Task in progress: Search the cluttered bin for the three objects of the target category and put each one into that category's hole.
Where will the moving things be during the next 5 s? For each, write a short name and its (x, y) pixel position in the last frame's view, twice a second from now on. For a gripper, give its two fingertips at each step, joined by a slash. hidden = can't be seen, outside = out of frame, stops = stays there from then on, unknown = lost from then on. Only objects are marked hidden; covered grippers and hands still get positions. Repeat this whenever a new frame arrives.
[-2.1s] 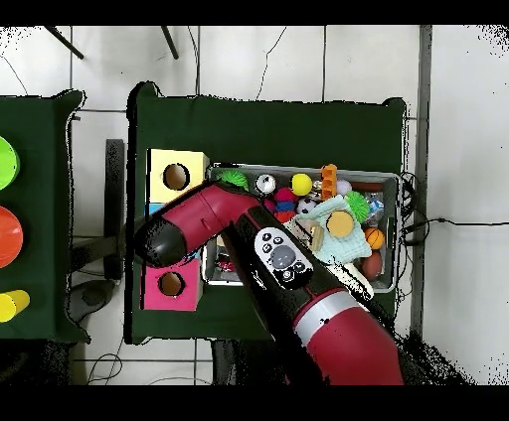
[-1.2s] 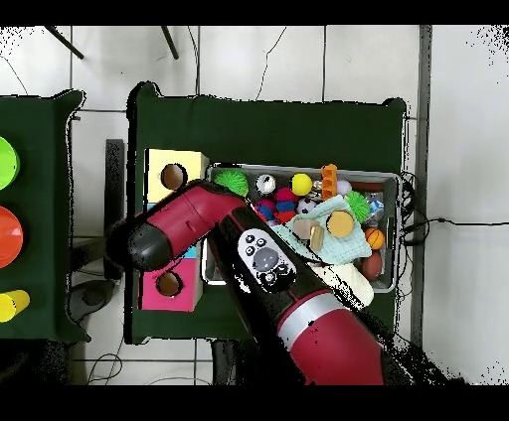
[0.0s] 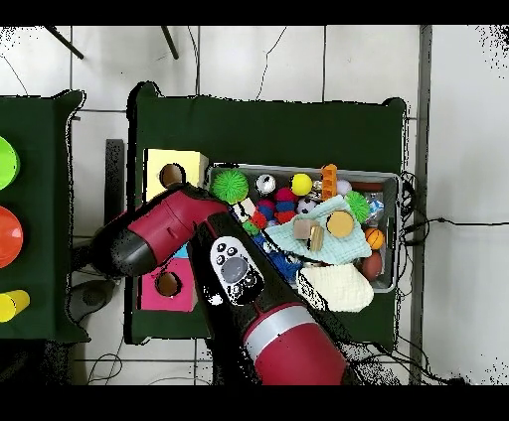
gripper: (162, 225)/(168, 227) (162, 224)/(168, 226) (163, 224)/(168, 226) (164, 224)/(169, 226) (165, 225)/(170, 226) (166, 225)/(172, 227) (165, 226)/(171, 228) (165, 226)/(171, 228) (160, 229)/(175, 234) stops

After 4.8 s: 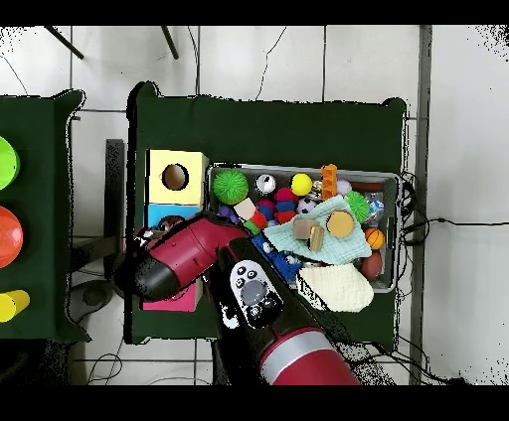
gripper: (160, 230)/(176, 235) (154, 238)/(170, 243) (134, 265)/(150, 269) (130, 268)/(147, 272) (133, 265)/(149, 269) (133, 264)/(150, 269) (134, 263)/(150, 268) (134, 264)/(150, 268) (134, 265)/(151, 268) (139, 273)/(156, 275) (159, 302)/(176, 304)

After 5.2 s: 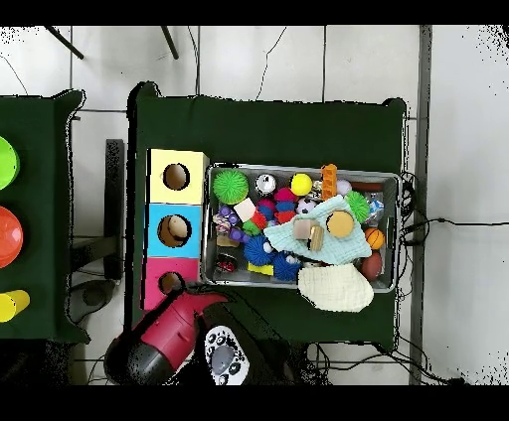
gripper: (170, 313)/(186, 315) (177, 326)/(193, 328) (181, 328)/(196, 330) (184, 326)/(199, 328) (180, 332)/(195, 333) (165, 341)/(179, 340) (165, 336)/(179, 337) (168, 323)/(182, 325) (182, 314)/(196, 318) (194, 315)/(208, 319) (199, 317)/(213, 321)

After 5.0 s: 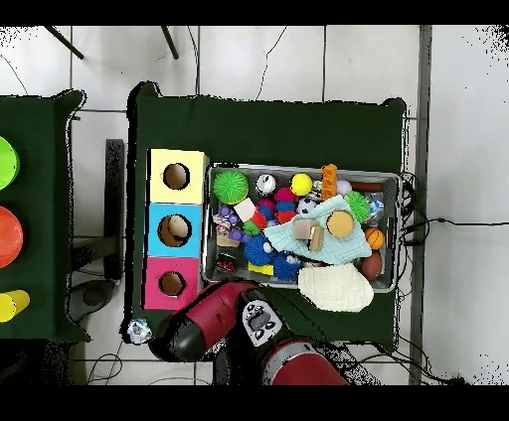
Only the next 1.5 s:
gripper: (199, 317)/(213, 321) (205, 318)/(220, 320) (195, 311)/(209, 310) (194, 308)/(208, 307)

